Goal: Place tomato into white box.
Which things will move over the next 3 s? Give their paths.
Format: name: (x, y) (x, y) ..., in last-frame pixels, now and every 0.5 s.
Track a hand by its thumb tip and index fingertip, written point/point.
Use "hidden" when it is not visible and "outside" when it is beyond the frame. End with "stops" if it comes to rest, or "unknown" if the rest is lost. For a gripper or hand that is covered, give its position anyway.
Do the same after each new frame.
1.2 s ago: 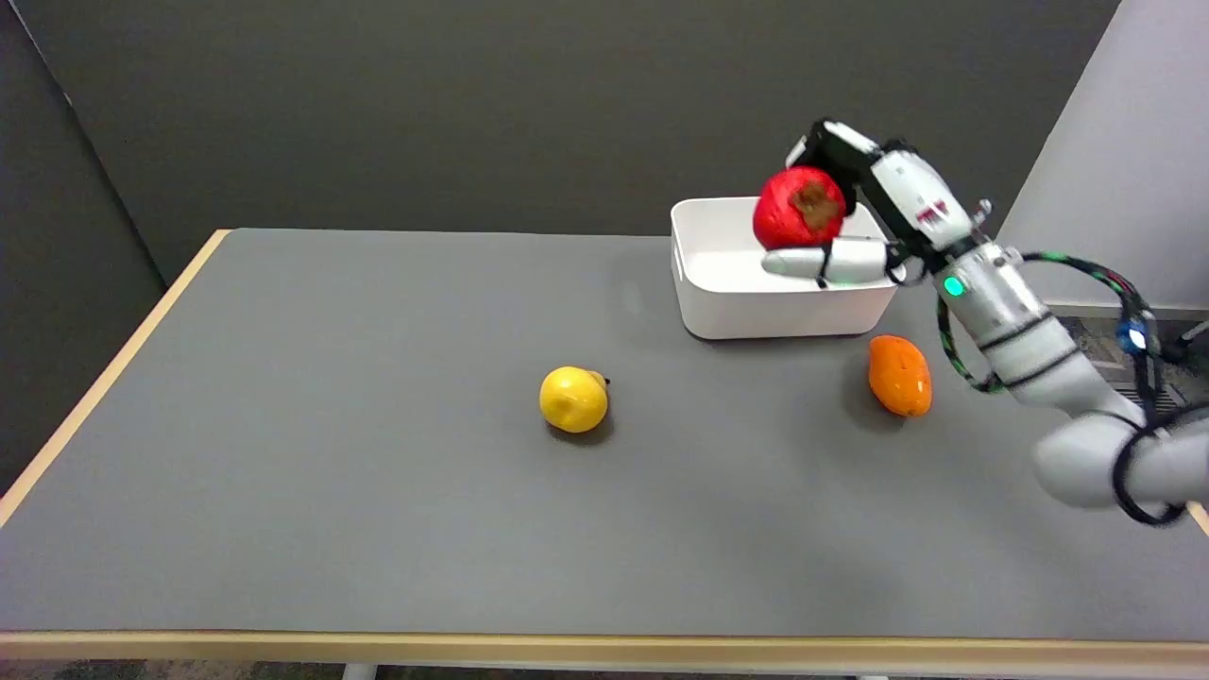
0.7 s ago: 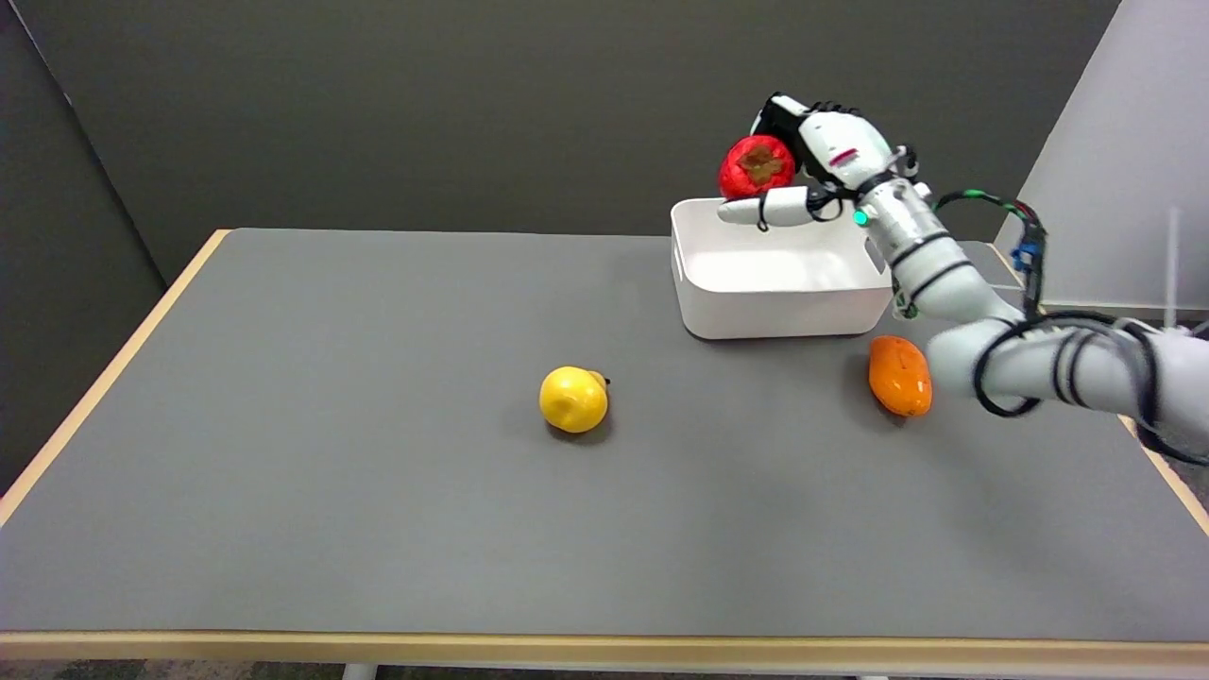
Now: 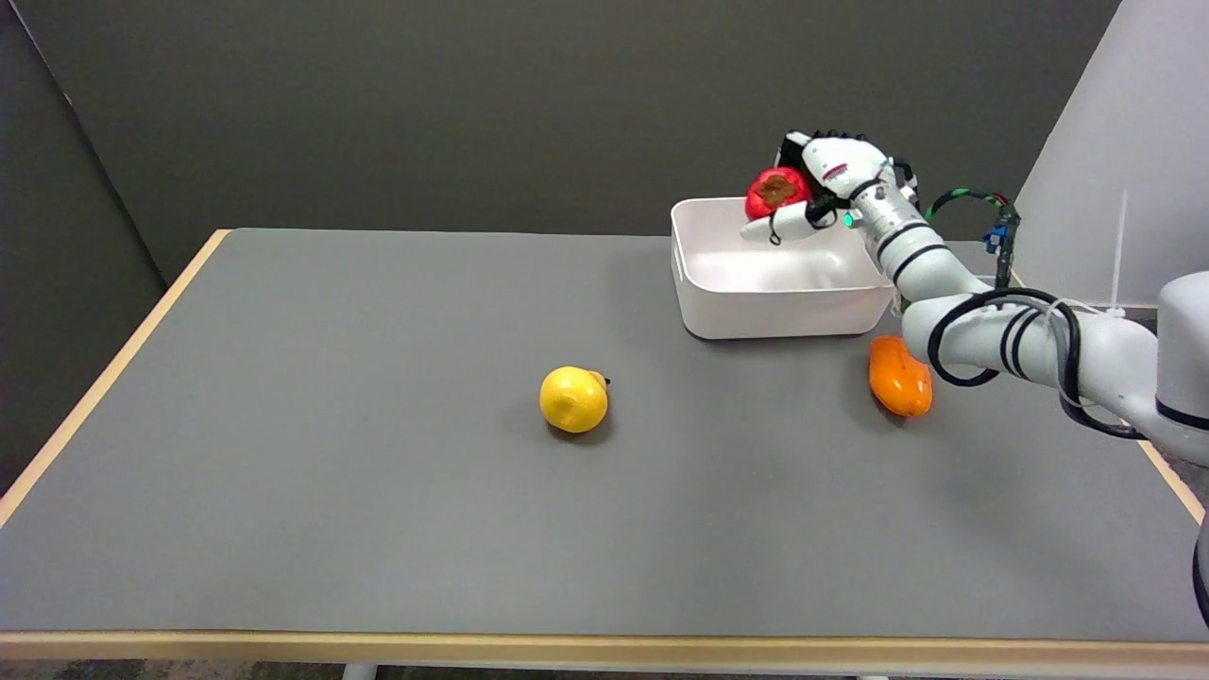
red tomato: (778, 198) (784, 220) (789, 242) (791, 256) (807, 260) (824, 255) (824, 255)
white robot hand: (744, 232)/(776, 172) (750, 254)/(781, 193) (755, 276)/(786, 214) (750, 266)/(772, 195) (741, 227)/(750, 149) (755, 206)/(761, 136) (782, 195)/(786, 134)

